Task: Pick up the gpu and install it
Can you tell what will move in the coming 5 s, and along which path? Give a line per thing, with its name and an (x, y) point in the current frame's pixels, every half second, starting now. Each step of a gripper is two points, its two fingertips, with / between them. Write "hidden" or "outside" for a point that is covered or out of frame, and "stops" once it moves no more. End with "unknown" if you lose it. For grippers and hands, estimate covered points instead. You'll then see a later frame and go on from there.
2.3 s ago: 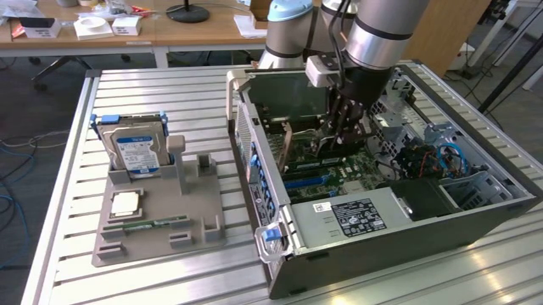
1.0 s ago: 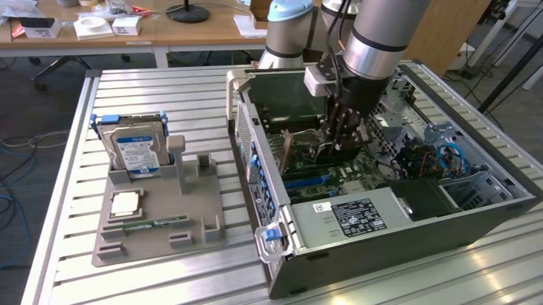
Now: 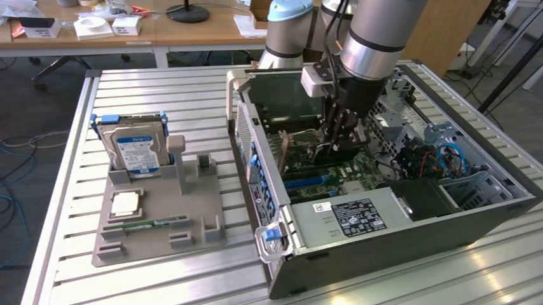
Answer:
gripper: (328, 148)/(331, 155) (328, 150)/(332, 156) (327, 150)/(331, 157) (326, 151)/(329, 158) (325, 153)/(329, 160) (325, 154)/(328, 160) (325, 154)/(328, 161) (323, 155)/(327, 161) stops

